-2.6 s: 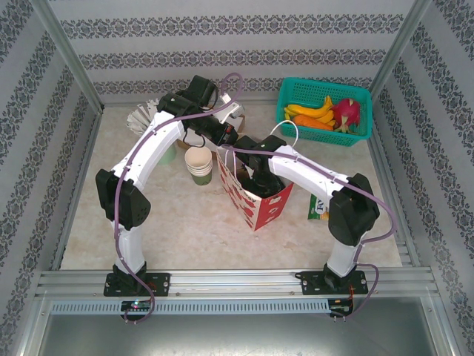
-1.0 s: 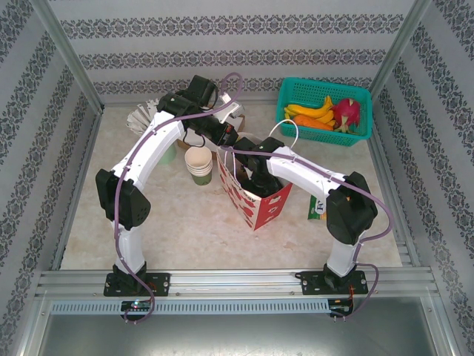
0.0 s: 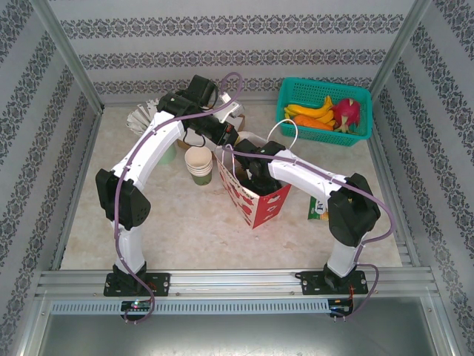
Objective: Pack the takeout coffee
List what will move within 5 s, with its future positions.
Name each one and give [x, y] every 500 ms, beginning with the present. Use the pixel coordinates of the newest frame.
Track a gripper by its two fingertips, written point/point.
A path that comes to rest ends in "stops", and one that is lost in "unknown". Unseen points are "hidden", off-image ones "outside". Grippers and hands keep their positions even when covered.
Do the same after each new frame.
robot's right gripper: [247, 200]/[269, 194] [247, 199]/[268, 193] [242, 196]/[263, 190] [240, 195]/[260, 189] [239, 194]/[260, 188] [239, 194]/[260, 188] [239, 194]/[260, 188] [243, 197]/[264, 190] [242, 194]/[267, 188] [243, 192]/[269, 186] [244, 191]/[270, 185]

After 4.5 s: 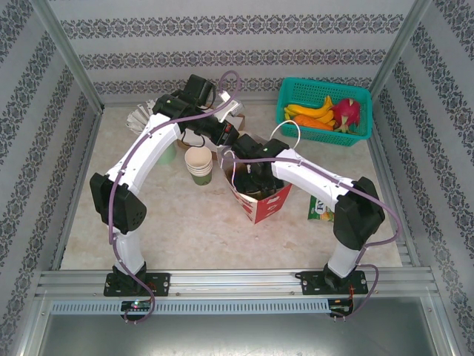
robot's right gripper: [243, 192]/[269, 186] [244, 191]/[270, 185] [241, 179]/[269, 174] [242, 178]/[270, 173] [243, 177]/[271, 172] [244, 177]/[272, 172] [242, 177]/[270, 169] [245, 174]/[270, 165] [254, 173]/[259, 172] [255, 176]/[255, 176] [258, 182]/[258, 182]

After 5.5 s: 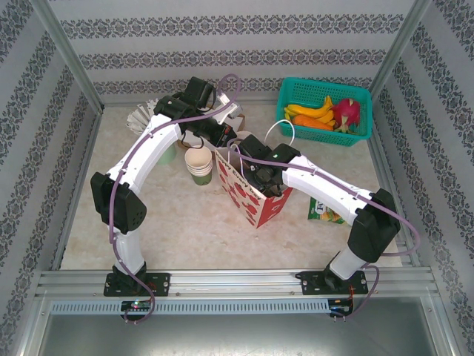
robot's right gripper: [258, 182]/[258, 182] [260, 183]/[261, 183] [260, 183]/[261, 182] [265, 188]/[266, 188] [269, 192]/[270, 192] [269, 192]/[269, 192] [270, 194]/[271, 194] [269, 194]/[269, 194] [267, 193]/[268, 193] [266, 192]/[266, 192] [262, 188]/[262, 188]

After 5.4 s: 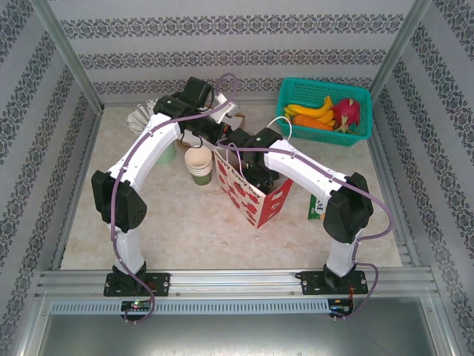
red and white paper bag: [253, 178] [253, 177] [252, 177] [252, 177] [252, 177] [251, 177] [250, 177] [249, 178] [248, 177] [241, 177] [241, 177]
coffee cup with black lid: hidden [258, 191] [258, 191] [258, 191] [258, 191] [258, 190] [257, 189] [257, 188] [253, 186] [248, 185] [248, 185]
robot's left gripper: [234, 141]/[234, 141] [234, 141]/[234, 141] [234, 141]/[234, 141] [234, 141]/[234, 141] [234, 141]/[234, 141] [234, 140]/[234, 140] [233, 142]/[233, 142] [219, 160]/[222, 160] [213, 167]/[219, 167] [189, 156]/[204, 155] [154, 128]/[179, 126]
robot's right gripper: [259, 186]/[260, 186] [255, 187]/[263, 184] [254, 175]/[268, 171] [258, 162]/[278, 158] [279, 175]/[304, 180] [271, 181]/[299, 191] [265, 175]/[288, 187] [265, 164]/[287, 171] [256, 162]/[277, 163] [252, 156]/[276, 157] [267, 125]/[296, 129]

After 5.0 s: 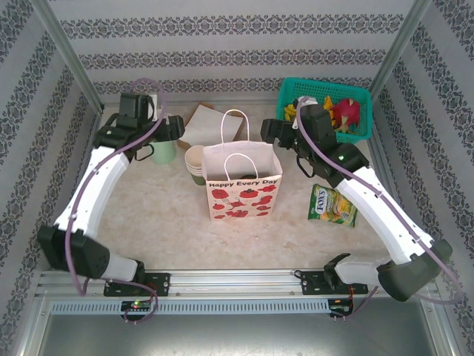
red and white paper bag: [241, 177] [241, 177] [241, 177] [241, 177] [241, 177] [241, 177] [241, 177] [241, 177] [241, 177] [229, 175] [201, 177]
coffee cup with black lid: [248, 185] [248, 185] [248, 185] [248, 185] [248, 185] [248, 185] [248, 185] [248, 185] [248, 185] [240, 183] [213, 183]
white wrapped straw: hidden hidden hidden hidden [139, 102] [177, 138] [209, 169] [220, 173] [223, 172] [218, 171] [204, 174]
robot's left gripper: [154, 128]/[179, 126] [160, 122]/[174, 125] [165, 127]/[171, 129] [159, 116]/[159, 116] [126, 96]/[127, 96] [176, 114]/[176, 114] [205, 148]/[205, 149] [198, 143]/[216, 155] [200, 155]/[213, 161] [193, 161]/[193, 161] [164, 162]/[164, 162]
robot's right gripper: [267, 125]/[296, 129] [269, 121]/[297, 127] [270, 120]/[298, 126] [270, 121]/[298, 127] [263, 116]/[291, 122] [261, 116]/[288, 121] [260, 117]/[287, 123] [263, 126]/[291, 131] [263, 126]/[291, 131] [264, 125]/[291, 130] [250, 124]/[275, 130]

